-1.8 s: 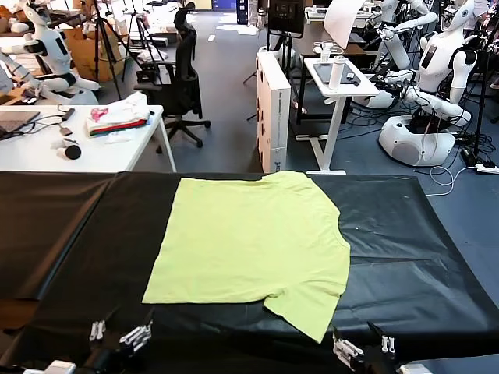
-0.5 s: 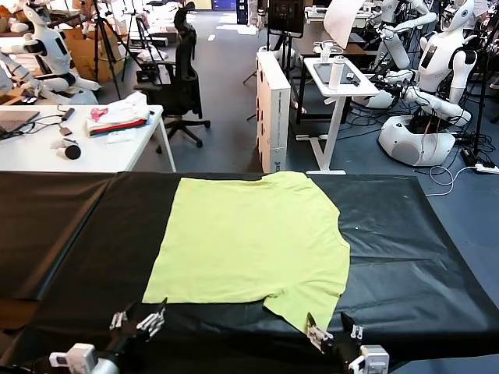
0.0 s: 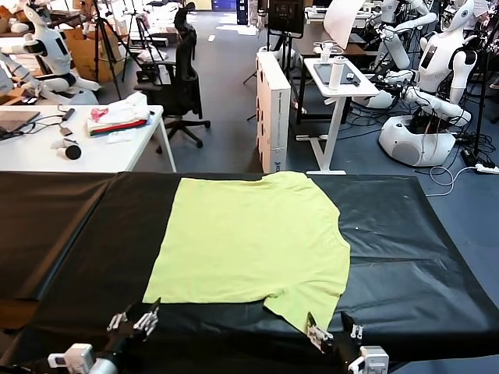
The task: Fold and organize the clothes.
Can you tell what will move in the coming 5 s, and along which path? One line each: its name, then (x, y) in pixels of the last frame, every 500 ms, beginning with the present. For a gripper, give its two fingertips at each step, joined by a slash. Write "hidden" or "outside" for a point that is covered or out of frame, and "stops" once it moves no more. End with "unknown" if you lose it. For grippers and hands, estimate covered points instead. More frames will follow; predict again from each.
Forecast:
lime green t-shirt: (253, 245) (254, 247) (252, 263) (251, 266) (253, 249) (252, 241) stops
robot's left gripper: (142, 299)/(163, 297) (149, 300)/(152, 299) (130, 307)/(134, 306) (131, 297)/(134, 297) (146, 256)/(149, 256) (147, 246)/(150, 245) (148, 247)/(151, 246) (131, 255)/(160, 251) (133, 272)/(164, 268) (136, 275)/(166, 271) (151, 272)/(156, 272)
robot's right gripper: (338, 312)/(310, 312) (331, 310)/(328, 310) (341, 334)/(338, 334) (331, 297)/(328, 297) (324, 254)/(321, 255) (323, 234)/(320, 235) (322, 235)/(318, 235) (342, 241)/(311, 246) (357, 271)/(326, 277) (358, 278)/(329, 283) (345, 280)/(342, 280)

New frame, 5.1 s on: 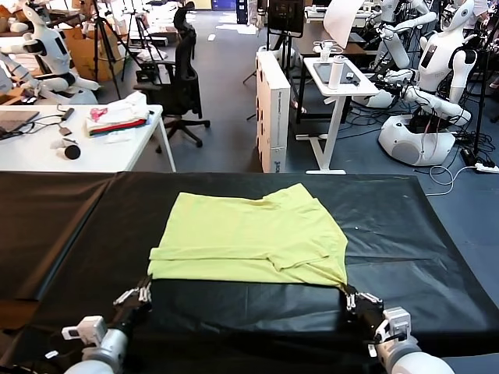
lime green t-shirt: (251, 238) (246, 252) (242, 262) stops
robot's left gripper: (151, 273)/(155, 273) (137, 289)/(140, 289) (128, 301)/(133, 300) (100, 305)/(135, 302) (129, 256)/(160, 251) (144, 222)/(171, 217) (161, 209)/(186, 205) (158, 209)/(183, 205) (160, 213)/(180, 210) (166, 215)/(175, 214) (169, 214)/(173, 213)
robot's right gripper: (346, 281)/(344, 281) (352, 295)/(349, 295) (353, 303)/(341, 306) (355, 281)/(322, 288) (349, 222)/(320, 226) (337, 210)/(310, 213) (330, 205)/(304, 209) (324, 204)/(298, 208) (320, 209)/(298, 213) (310, 211)/(302, 213) (307, 210)/(305, 211)

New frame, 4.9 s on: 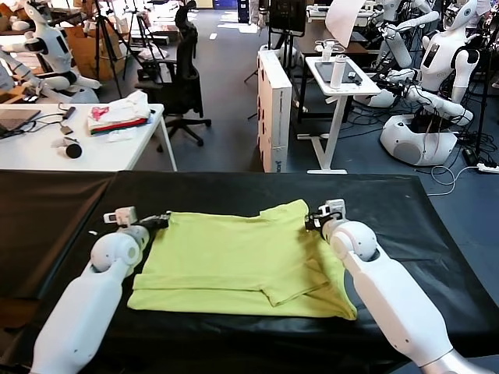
lime green t-shirt: (243, 263) (242, 264) (242, 267) (241, 278) (241, 282) (241, 283) (241, 283) (241, 283) (241, 282) stops
robot's left gripper: (170, 214)/(173, 214) (162, 212)/(166, 211) (154, 214)/(158, 214) (150, 237)/(154, 236) (134, 264)/(138, 263) (128, 280)/(138, 278) (119, 268)/(148, 260) (135, 252)/(162, 245) (138, 254)/(164, 247) (152, 252)/(158, 251) (148, 250)/(150, 249)
robot's right gripper: (308, 213)/(305, 213) (311, 203)/(309, 203) (321, 211)/(318, 212) (319, 247)/(316, 247) (319, 262)/(316, 263) (322, 263)/(310, 267) (345, 239)/(315, 243) (351, 245)/(322, 245) (349, 248)/(321, 248) (336, 247)/(333, 247) (337, 242)/(335, 242)

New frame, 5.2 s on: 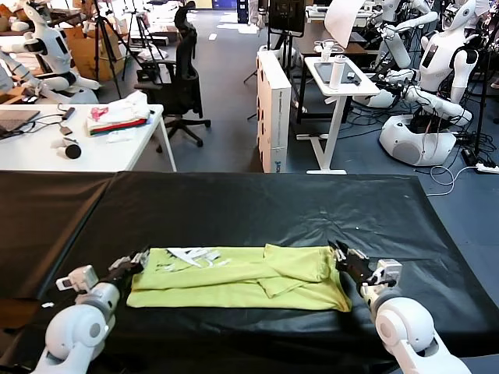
lime green t-shirt: (240, 277) (240, 277) (240, 277) (240, 277) (240, 277) (243, 276) (243, 275) (243, 275) (233, 274) (226, 274) (221, 274)
robot's left gripper: (143, 247)/(152, 244) (131, 255)/(155, 247) (114, 261)/(134, 254) (127, 273)/(147, 267) (132, 278)/(151, 271) (143, 281)/(161, 274) (145, 281)/(162, 274) (149, 281)/(164, 275) (151, 277)/(154, 276) (109, 263)/(113, 263) (146, 260)/(150, 260)
robot's right gripper: (337, 235)/(328, 235) (351, 225)/(320, 238) (364, 263)/(332, 284) (366, 267)/(334, 286) (366, 267)/(334, 287) (365, 268)/(333, 287) (362, 269)/(330, 288) (361, 269)/(329, 288) (356, 268)/(324, 288) (349, 261)/(317, 279) (353, 263)/(320, 279)

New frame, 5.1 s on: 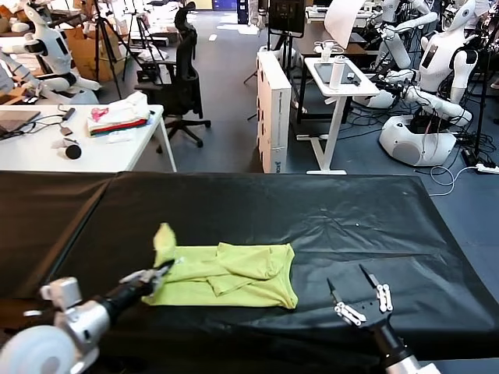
lime green t-shirt: (220, 273) (235, 274) (240, 274) stops
robot's left gripper: (163, 260)/(167, 259) (226, 260)/(229, 259) (256, 264)/(259, 264) (264, 268)/(268, 268) (271, 277)/(294, 273) (250, 252)/(269, 243) (209, 246)/(228, 236) (205, 248)/(224, 238) (204, 251)/(225, 242) stops
robot's right gripper: (359, 262)/(326, 276) (367, 271)/(333, 283) (371, 274)/(336, 285) (368, 276)/(332, 287) (355, 271)/(321, 285) (319, 269)/(289, 289) (285, 281)/(265, 313) (278, 285)/(267, 305) (274, 294)/(272, 297) (280, 283)/(265, 316) (276, 286)/(264, 313)

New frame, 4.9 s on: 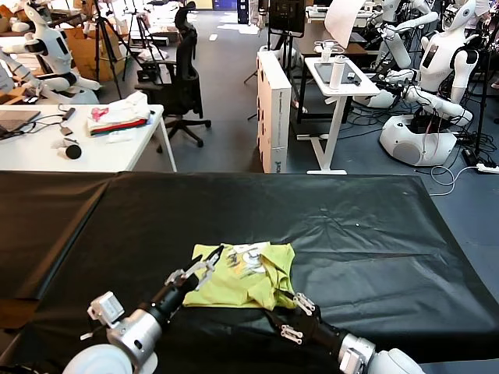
robot's left gripper: (204, 255)/(225, 245) (204, 255)/(225, 245) (205, 256)/(226, 247) (205, 259)/(226, 250) (201, 262)/(223, 253) (200, 264)/(222, 254) (194, 265)/(217, 256) (182, 254)/(208, 252) (167, 267)/(194, 259) (181, 270)/(206, 262) (185, 271)/(206, 263)
robot's right gripper: (277, 284)/(264, 314) (273, 295)/(271, 300) (287, 294)/(286, 297) (297, 277)/(278, 310) (290, 246)/(266, 268) (296, 241)/(270, 258) (324, 231)/(295, 241) (373, 249)/(340, 255) (389, 266)/(354, 271) (384, 266)/(349, 271) (381, 265)/(346, 270)

